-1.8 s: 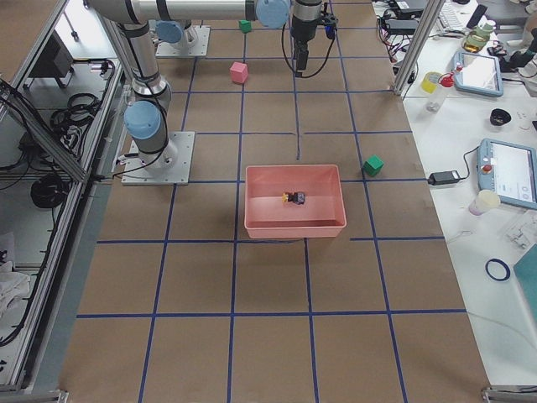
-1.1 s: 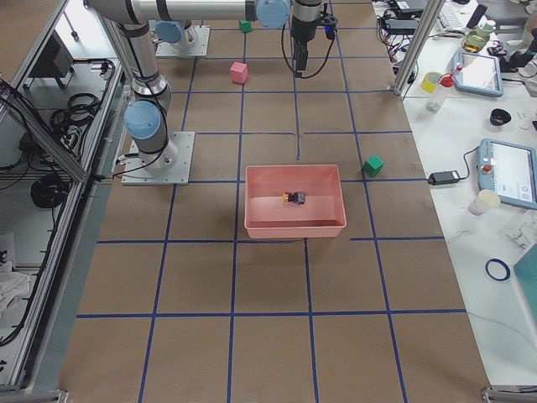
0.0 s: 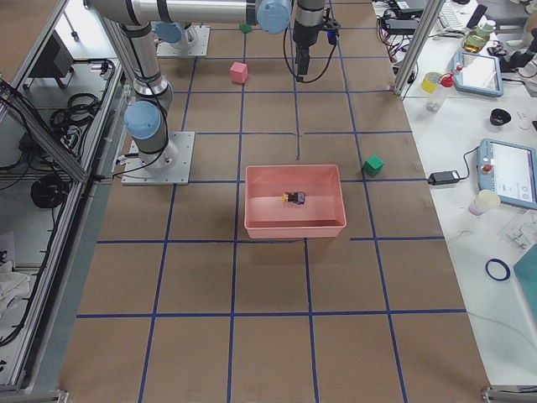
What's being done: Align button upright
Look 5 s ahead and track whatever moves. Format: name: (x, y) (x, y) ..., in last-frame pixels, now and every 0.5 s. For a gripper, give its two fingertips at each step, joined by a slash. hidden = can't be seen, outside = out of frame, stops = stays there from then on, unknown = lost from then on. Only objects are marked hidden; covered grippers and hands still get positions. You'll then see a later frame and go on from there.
yellow-capped push button: (294, 197) (294, 197) (294, 197) (294, 197) (294, 197) (294, 197) (294, 197) (295, 191) (296, 184) (298, 175) (303, 159)
robot's right gripper: (298, 64)/(299, 81) (303, 92)/(300, 110) (303, 142)/(301, 162) (295, 168)/(293, 188) (287, 178)/(285, 198) (285, 185)/(282, 204) (284, 189)/(281, 207) (281, 197)/(281, 203) (287, 198)/(287, 199) (297, 191)/(297, 191) (303, 171)/(303, 171)

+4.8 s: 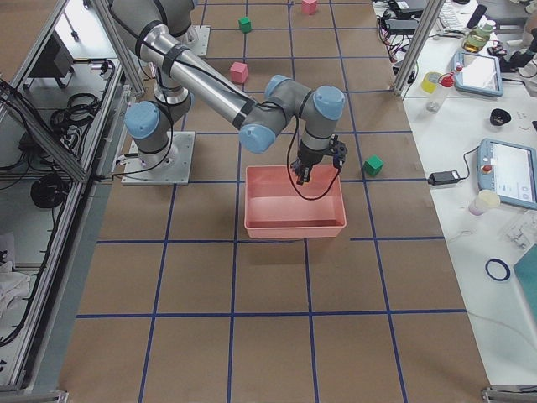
yellow-capped push button: (300, 169) (308, 143) (317, 117) (316, 99) (312, 85) (314, 79) (312, 79) (310, 81) (307, 82) (307, 85) (312, 88)
robot's right gripper: (300, 183)/(299, 183) (310, 145)/(310, 146) (316, 115)/(316, 115) (313, 93)/(313, 93) (307, 85)/(307, 85) (308, 78)/(307, 78) (307, 74)/(307, 74) (304, 77)/(304, 76) (300, 80)/(300, 80) (301, 83)/(297, 81) (311, 80)/(296, 75)

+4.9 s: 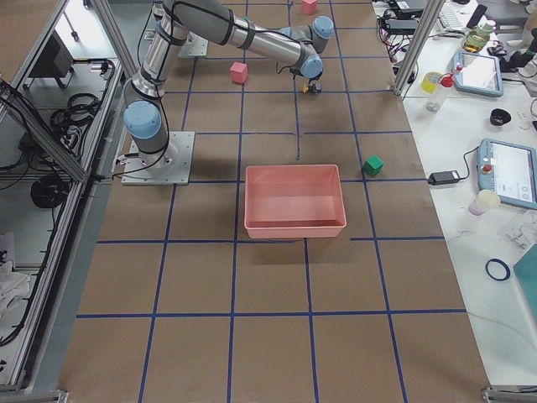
robot's left gripper: outside outside outside/(288, 1) (294, 17)/(292, 28) (296, 42)/(295, 53) (301, 59)/(300, 69) (303, 63)/(303, 73) (307, 72)/(306, 84) (308, 81)/(307, 94) stops
robot's right gripper: (309, 81)/(296, 77) (316, 71)/(298, 70) (309, 78)/(293, 86) (304, 92)/(298, 107) (311, 89)/(308, 105) (308, 84)/(311, 100) (293, 78)/(296, 95) (285, 79)/(289, 96) (283, 73)/(287, 89) (282, 68)/(286, 84) (281, 68)/(286, 84)

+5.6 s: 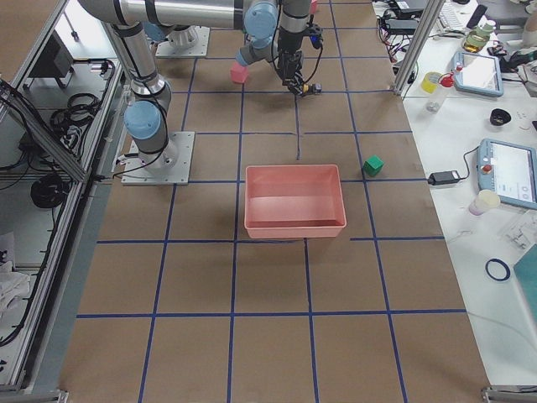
yellow-capped push button: (312, 88) (315, 83) (318, 79) (320, 74) (314, 68) (307, 63) (301, 71) (296, 78) (297, 81) stops
robot's left gripper: (308, 85)/(306, 95) (309, 87)/(308, 92) (312, 82)/(311, 87) (315, 68)/(314, 73) (307, 54)/(306, 59) (303, 57)/(304, 61) (294, 67)/(298, 71) (294, 77)/(298, 80) (296, 79)/(301, 82) (294, 79)/(298, 82) (291, 73)/(300, 79)

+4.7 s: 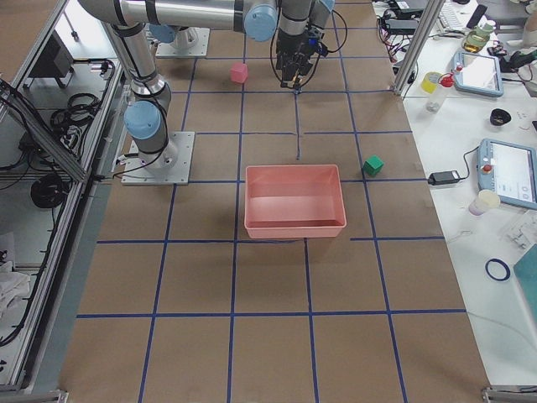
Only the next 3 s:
robot's left gripper: (293, 79)/(297, 82) (293, 67)/(302, 74) (297, 31)/(301, 39) outside/(295, 3) outside stops

